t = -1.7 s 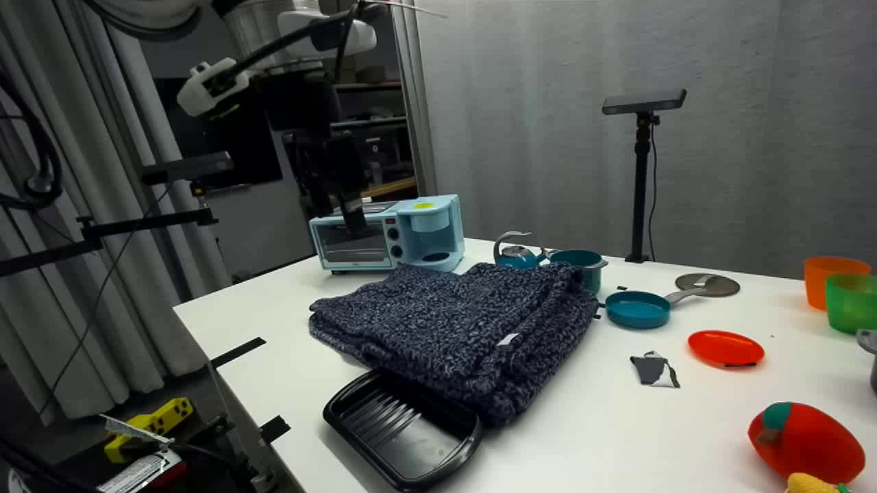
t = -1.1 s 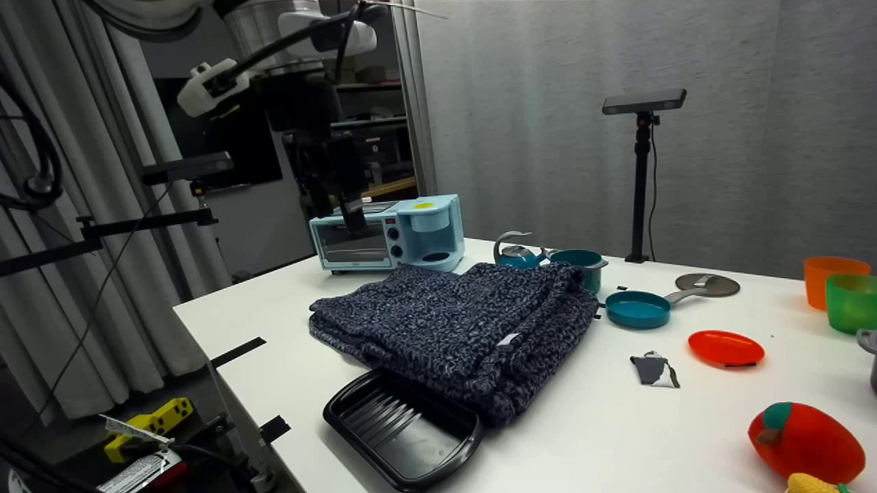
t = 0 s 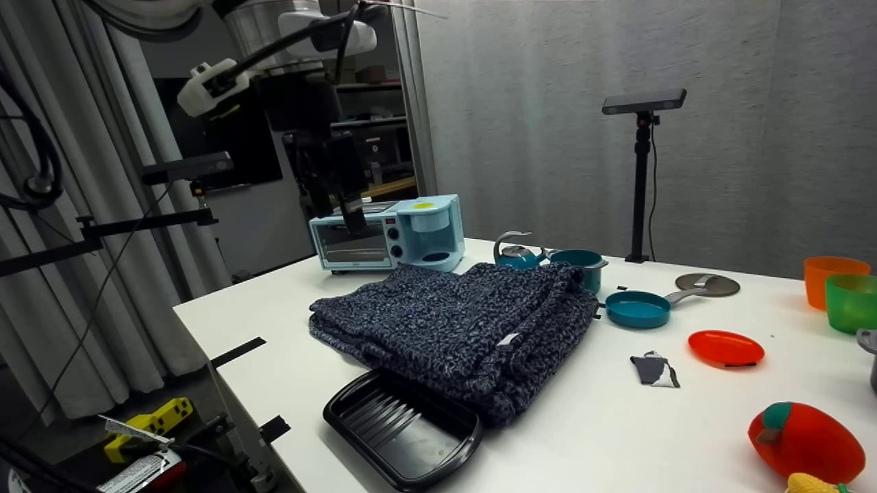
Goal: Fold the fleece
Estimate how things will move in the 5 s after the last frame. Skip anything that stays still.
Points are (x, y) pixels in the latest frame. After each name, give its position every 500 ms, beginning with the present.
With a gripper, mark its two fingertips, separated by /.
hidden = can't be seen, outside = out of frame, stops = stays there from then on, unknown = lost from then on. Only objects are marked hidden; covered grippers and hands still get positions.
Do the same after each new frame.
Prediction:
gripper: (357, 229)/(327, 217) (357, 229)/(327, 217) (357, 229)/(327, 217) (352, 236)/(318, 225) (336, 243)/(303, 234) (338, 241)/(305, 232) (323, 254)/(288, 247) (312, 260)/(275, 255) (310, 263)/(272, 259) (307, 267)/(266, 268) (318, 266)/(279, 268)

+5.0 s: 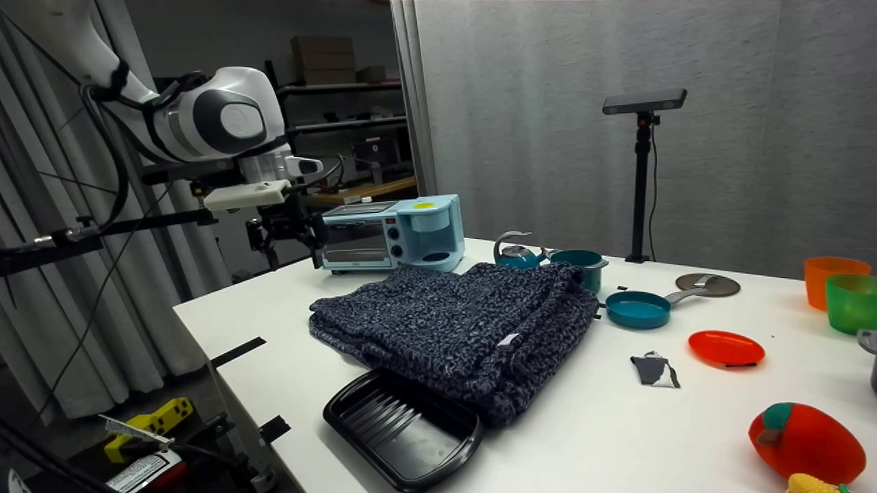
gripper: (318, 266)/(279, 268) (317, 269)/(278, 271) (327, 277)/(289, 280) (340, 271)/(306, 273) (339, 269)/(307, 271) (343, 278)/(313, 279) (347, 282)/(320, 282) (357, 278)/(331, 280) (354, 281)/(329, 283) (349, 286)/(324, 287) (349, 286)/(323, 287)

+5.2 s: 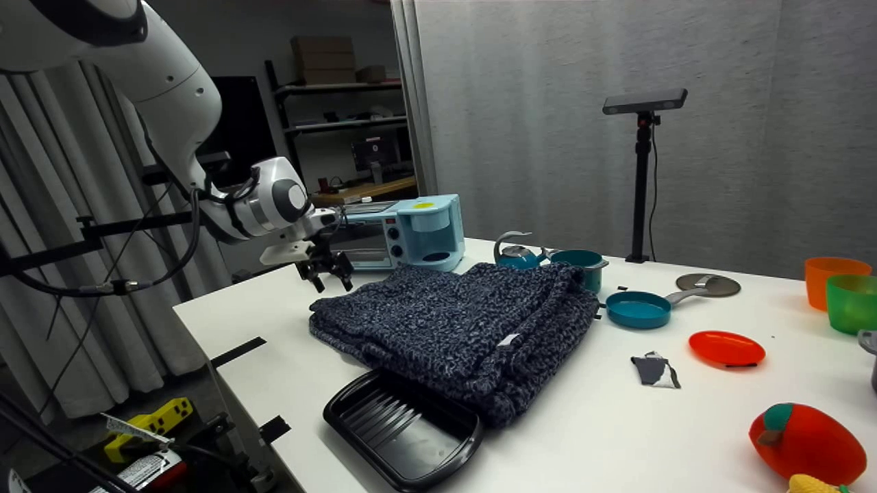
dark blue speckled fleece: (460, 333) (460, 333) (462, 333) (463, 333) (462, 331) (462, 326) (469, 321) (479, 324) (479, 332) (478, 339) (478, 340)
gripper: (349, 288)/(323, 290) (343, 295)/(317, 297) (352, 327)/(325, 328) (358, 335)/(336, 335) (352, 324)/(347, 324) (349, 287)/(349, 287) (394, 253)/(394, 253) (462, 260)/(461, 260) (476, 255)/(453, 257) (475, 231)/(437, 237) (434, 211)/(397, 224)

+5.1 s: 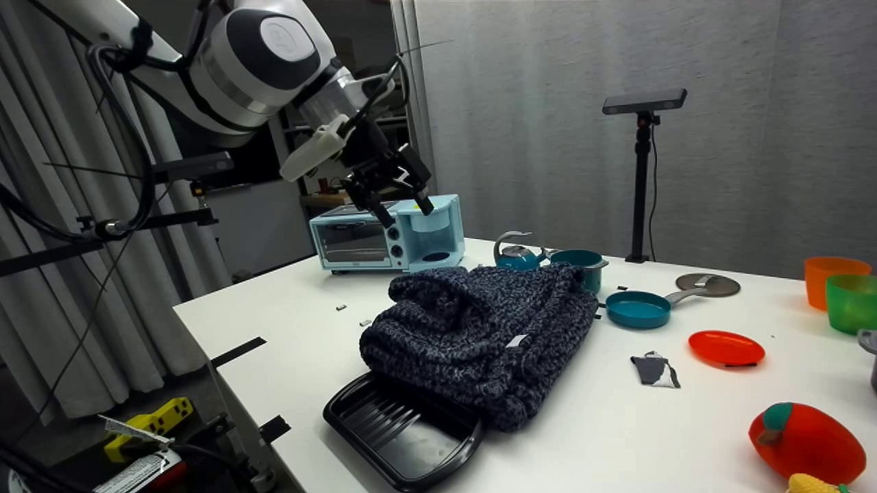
gripper: (429, 212)/(392, 225) (425, 213)/(388, 226) (435, 207)/(399, 227) (442, 238)/(405, 254) (436, 249)/(398, 265) (418, 248)/(382, 267) (426, 269)/(388, 288) (440, 263)/(404, 284) (442, 266)/(406, 285) (437, 276)/(419, 286) (473, 239)/(471, 242)

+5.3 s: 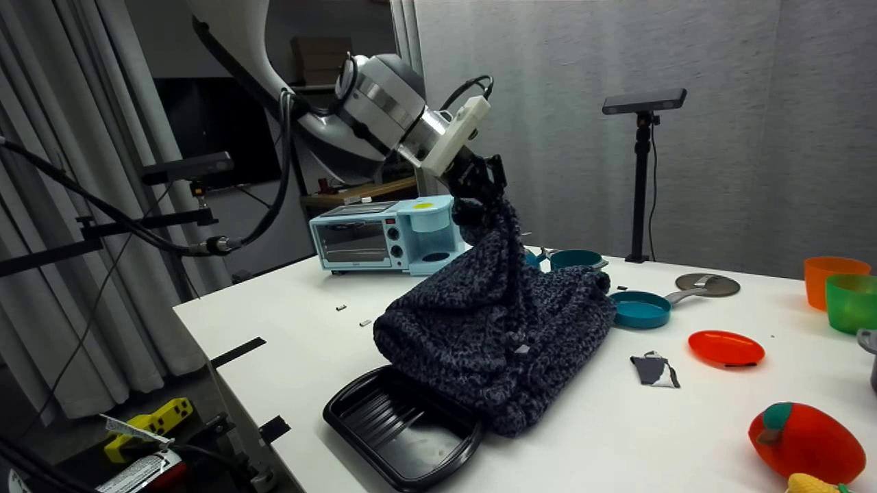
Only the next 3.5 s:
gripper: (511, 214)/(509, 217) (549, 194)/(537, 218) (547, 189)/(523, 230) (540, 180)/(505, 219) (505, 176)/(469, 207) (466, 165)/(434, 184) (451, 152)/(421, 168) (446, 155)/(416, 168)

